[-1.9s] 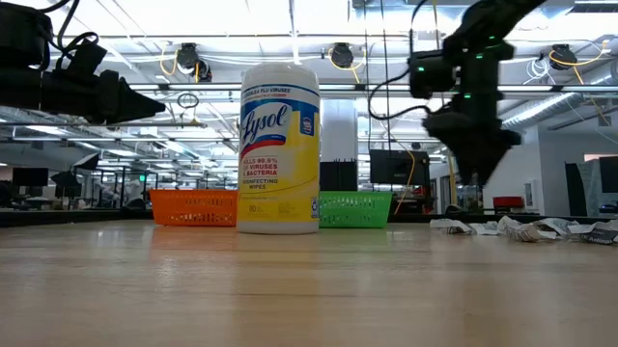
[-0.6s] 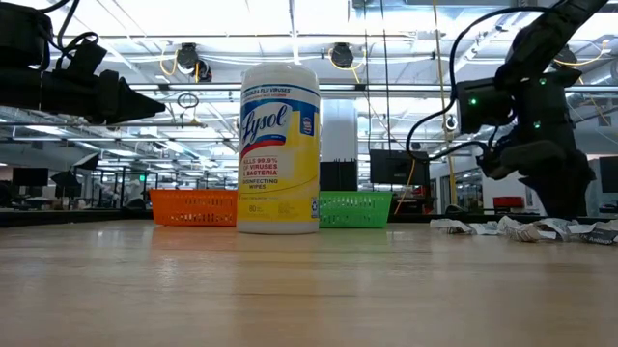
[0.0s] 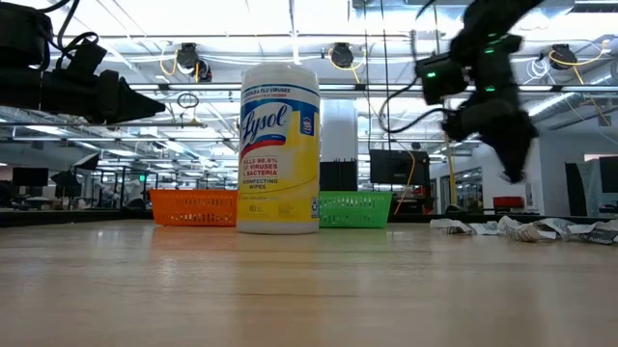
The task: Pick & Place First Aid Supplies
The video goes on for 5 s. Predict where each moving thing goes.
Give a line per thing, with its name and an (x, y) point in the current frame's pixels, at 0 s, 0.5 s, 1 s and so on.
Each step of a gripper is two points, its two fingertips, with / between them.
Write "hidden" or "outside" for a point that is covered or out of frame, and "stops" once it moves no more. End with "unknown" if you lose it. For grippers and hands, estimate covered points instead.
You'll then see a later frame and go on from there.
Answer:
white bandage packet: (513, 177) (401, 180) (354, 187) hidden hidden hidden hidden hidden hidden hidden hidden
white bandage packet: (451, 227) (451, 227) (451, 227) (451, 227) (451, 227) (451, 227) (451, 227) (451, 227) (450, 219) (428, 186) (390, 178)
robot's right gripper: (513, 175)/(513, 175) (405, 178)/(406, 178) (351, 188)/(352, 188) (340, 194)/(345, 194) (352, 181)/(368, 181) (368, 172)/(389, 173) (407, 179)/(433, 181) (433, 216)/(459, 218) (448, 220)/(450, 220) (445, 175)/(445, 175) (395, 172)/(395, 172)

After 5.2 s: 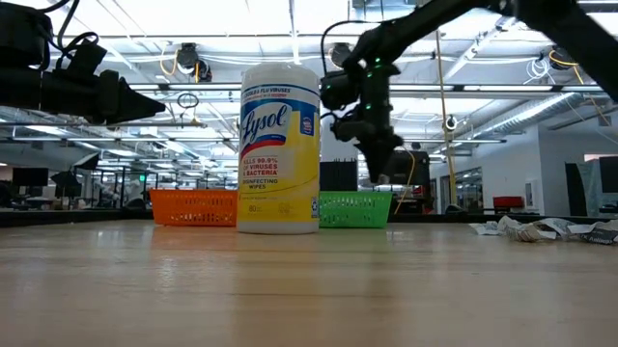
white bandage packet: (524, 230) (524, 230) (524, 230) (524, 230) (524, 230) (524, 230) (524, 230) (522, 228) (511, 214) (490, 199) (427, 181)
robot's right gripper: (379, 179)/(379, 179) (356, 196)/(356, 196) (351, 198)/(357, 197) (355, 197)/(372, 194) (353, 179)/(369, 176) (385, 173)/(406, 173) (439, 188)/(464, 187) (496, 211)/(524, 208) (515, 224)/(516, 224) (504, 187)/(504, 187) (445, 165)/(445, 165)

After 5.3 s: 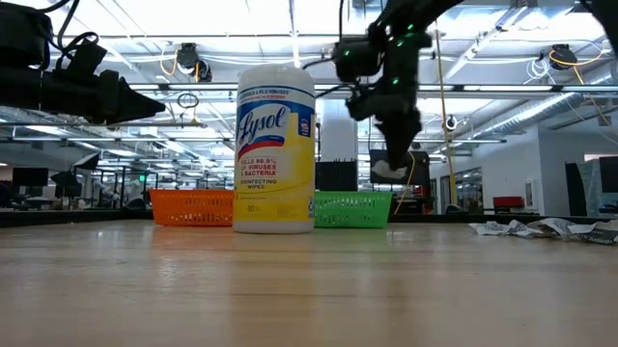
white bandage packet: (389, 171) (346, 183) hidden hidden hidden hidden hidden hidden hidden hidden hidden
white bandage packet: (491, 228) (491, 228) (491, 228) (491, 228) (491, 228) (491, 228) (492, 228) (497, 228) (487, 209) (449, 176) (389, 176)
robot's right gripper: (399, 166)/(399, 166) (352, 180)/(352, 180) (352, 188)/(352, 187) (348, 188)/(358, 187) (361, 173)/(374, 171) (395, 175)/(413, 175) (448, 200)/(470, 198) (475, 224)/(494, 222) (473, 209)/(473, 209) (448, 174)/(449, 174) (381, 176)/(381, 176)

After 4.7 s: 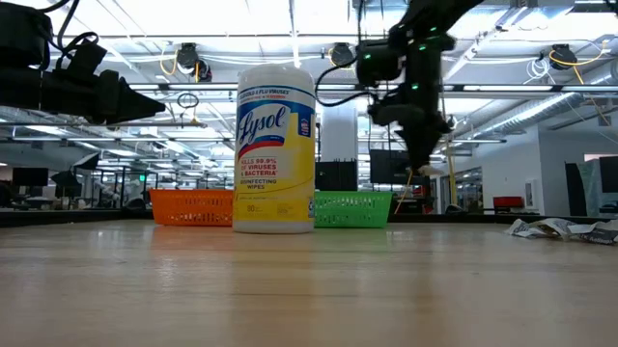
white bandage packet: (426, 171) (364, 180) hidden hidden hidden hidden hidden hidden hidden hidden hidden
white bandage packet: (527, 229) (527, 229) (527, 229) (527, 229) (527, 229) (527, 229) (527, 229) (527, 229) (526, 229) (520, 221) (506, 189)
robot's right gripper: (420, 171)/(420, 171) (361, 180)/(361, 180) (348, 194)/(348, 194) (345, 195)/(346, 192) (351, 180)/(359, 176) (368, 173)/(386, 171) (425, 176)/(449, 174) (497, 191)/(528, 188) (511, 214)/(540, 211) (506, 222)/(508, 222) (499, 185)/(500, 185)

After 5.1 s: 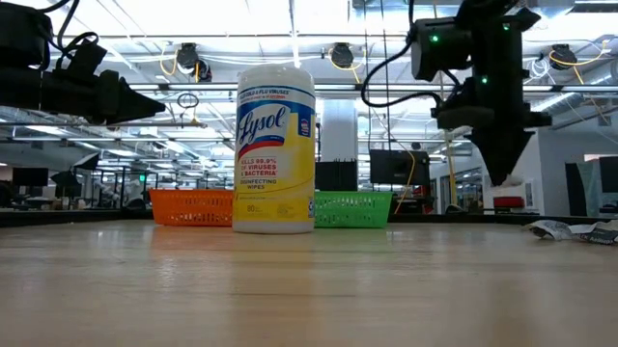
white bandage packet: (503, 182) (439, 179) (378, 180) (351, 187) hidden hidden hidden hidden hidden hidden hidden
white bandage packet: (550, 229) (550, 229) (550, 229) (550, 229) (550, 229) (550, 229) (550, 229) (550, 229) (552, 231) (555, 232) (545, 213)
robot's right gripper: (498, 177)/(499, 177) (455, 170)/(455, 170) (371, 179)/(371, 178) (348, 187)/(348, 187) (345, 188)/(346, 184) (352, 173)/(361, 168) (372, 173)/(389, 170) (416, 171)/(440, 168) (511, 194)/(540, 189) (543, 225)/(566, 222) (547, 218)/(550, 218)

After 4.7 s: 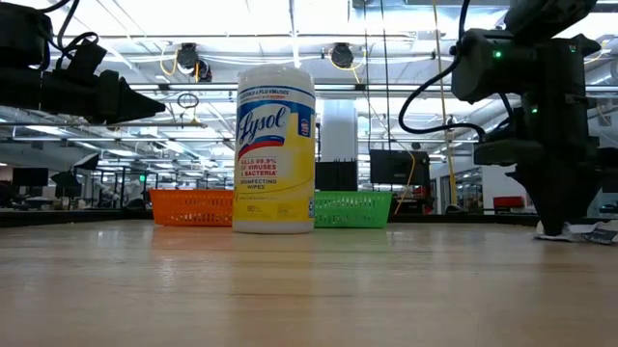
white bandage packet: (556, 232) (538, 200) (496, 180) (420, 179) (345, 177) hidden hidden hidden hidden hidden hidden
robot's right gripper: (550, 225)/(560, 223) (537, 200)/(538, 200) (498, 164)/(499, 164) (398, 168)/(398, 168) (346, 175)/(346, 175) (341, 186)/(342, 185) (349, 184)/(357, 182) (356, 176)/(369, 175) (407, 168)/(426, 168) (507, 181)/(528, 180) (564, 211)/(582, 211)

